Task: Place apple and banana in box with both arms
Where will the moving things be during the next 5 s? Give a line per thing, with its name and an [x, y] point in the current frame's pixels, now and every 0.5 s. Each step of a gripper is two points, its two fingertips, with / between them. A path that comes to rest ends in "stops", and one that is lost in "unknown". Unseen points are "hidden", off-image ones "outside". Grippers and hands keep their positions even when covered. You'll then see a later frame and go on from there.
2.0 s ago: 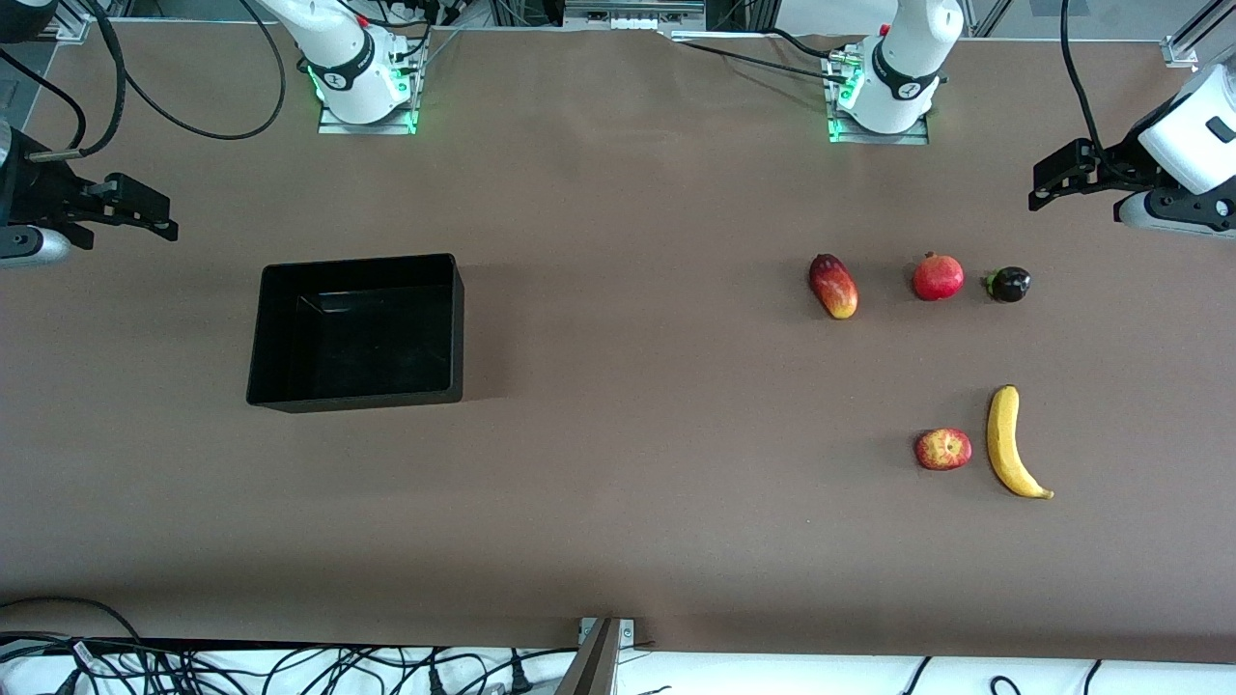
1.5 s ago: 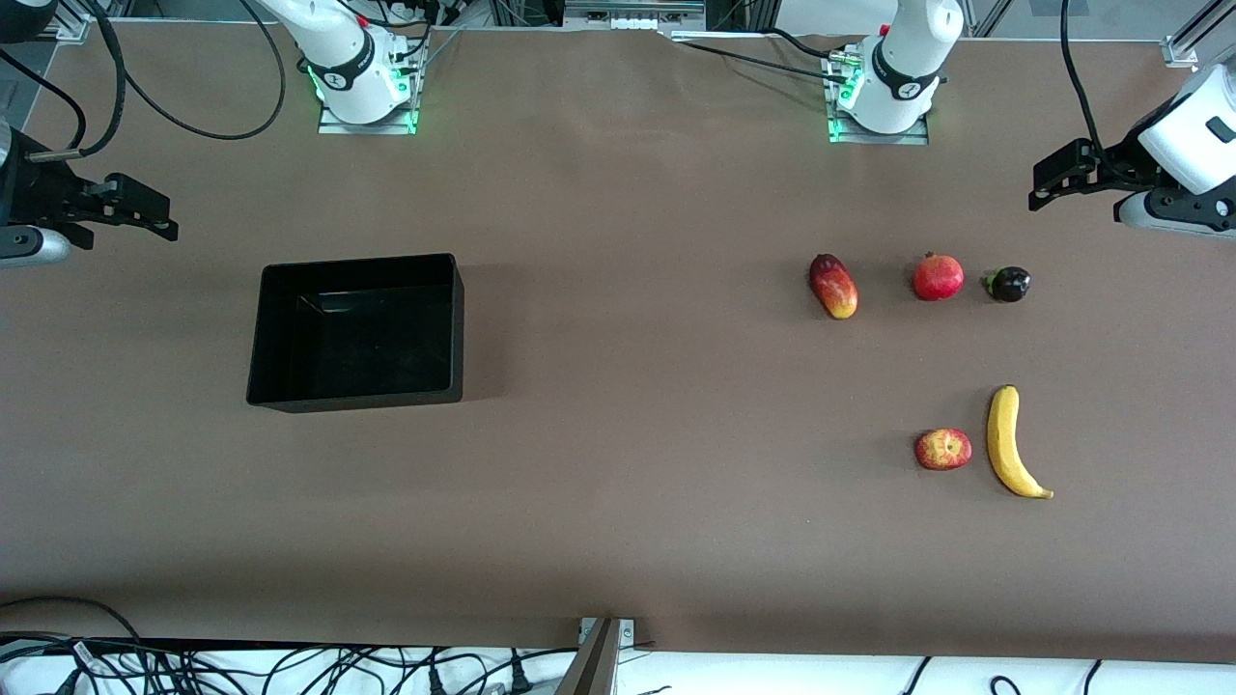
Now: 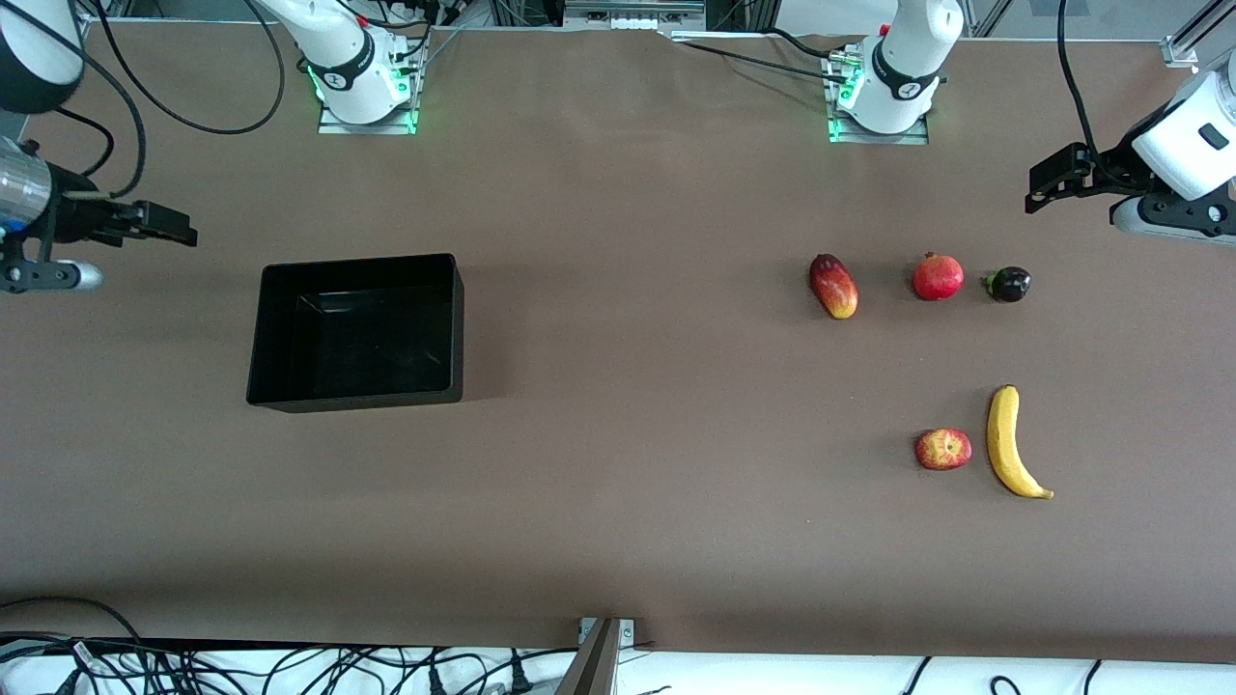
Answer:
black box: [357, 332] [357, 332] [357, 332] [355, 332] [351, 334] [373, 348] [488, 366] [636, 369] [699, 373] stops
red-yellow apple: [942, 448] [942, 448] [942, 448] [942, 448] [942, 448] [942, 448] [942, 448] [942, 448] [944, 449] [947, 441] [857, 381]
robot's left gripper: [1029, 207]/[1107, 217] [1028, 208]/[1106, 219] [1013, 242]/[1089, 252] [973, 344]/[1041, 351] [937, 432]/[999, 436] [929, 454]/[986, 457] [924, 463]/[979, 466] [916, 462]/[970, 466] [925, 465]/[963, 467] [931, 457]/[970, 458] [850, 408]/[891, 400]
robot's right gripper: [125, 241]/[192, 240] [184, 280]/[243, 280] [239, 299]/[292, 297] [223, 308]/[273, 304] [252, 314]/[264, 312] [282, 318]/[285, 318] [366, 319]/[369, 319] [578, 299]/[580, 299] [608, 325]/[611, 325] [580, 314]/[616, 316] [423, 289]/[488, 301]

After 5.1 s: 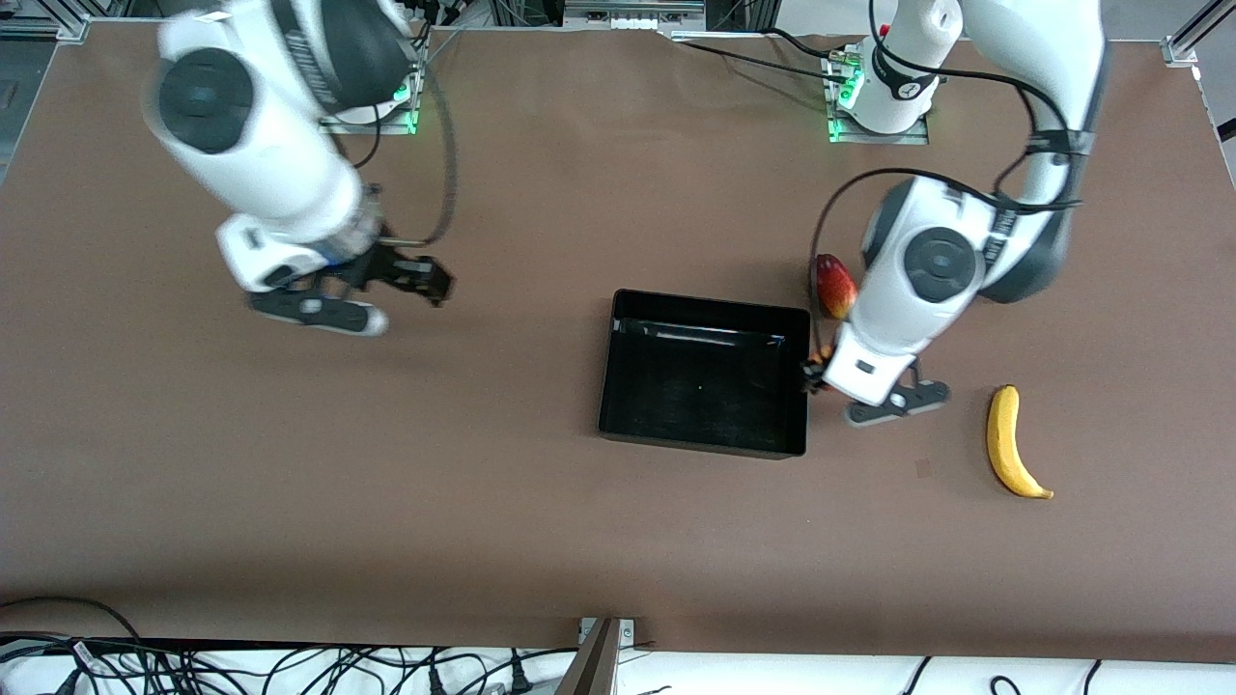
red-yellow apple: [827, 361] [772, 347] [717, 333] [672, 321] stops
robot's left gripper: [815, 390]/[855, 380] [733, 356]/[771, 345] [687, 348]/[723, 339] [650, 337]/[685, 331] [647, 337]/[681, 332] [653, 347]/[702, 333] [807, 399]/[864, 382] [990, 423]/[1052, 425] [994, 443]/[1051, 452] [971, 452]/[1024, 461] [990, 450]/[1024, 455]
robot's right gripper: [369, 283]/[436, 297] [160, 251]/[233, 263] [102, 247]/[175, 252] [72, 251]/[147, 255] [74, 233]/[148, 233] [79, 230]/[155, 229] stops

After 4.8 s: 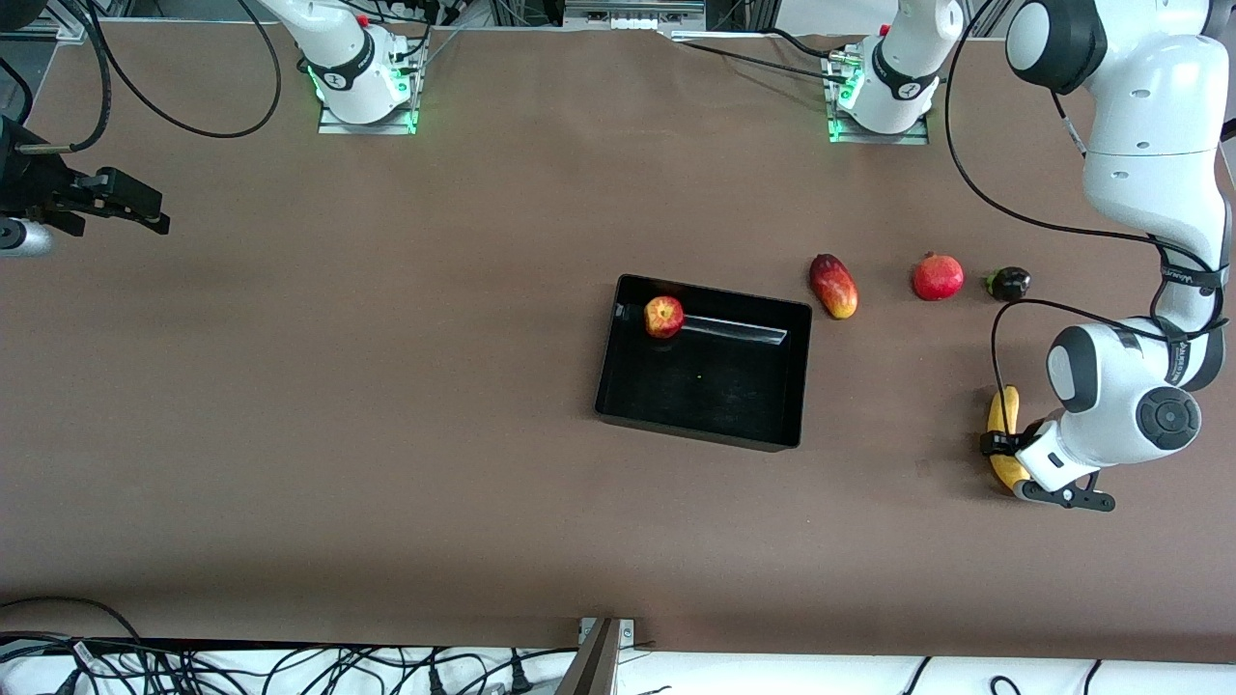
yellow banana: [1010, 444] [1016, 444] [952, 418] [789, 358] [735, 346] [723, 355] [718, 369] stops
robot's left gripper: [987, 450]/[1029, 456] [995, 446]/[1014, 448] [928, 422]/[948, 423] [764, 366]/[785, 366] [716, 349]/[735, 350] [704, 358]/[722, 359] [697, 372]/[715, 373] [687, 379]/[721, 380] [717, 355]/[774, 352] [850, 355]/[917, 339] [1065, 257]/[1146, 249]

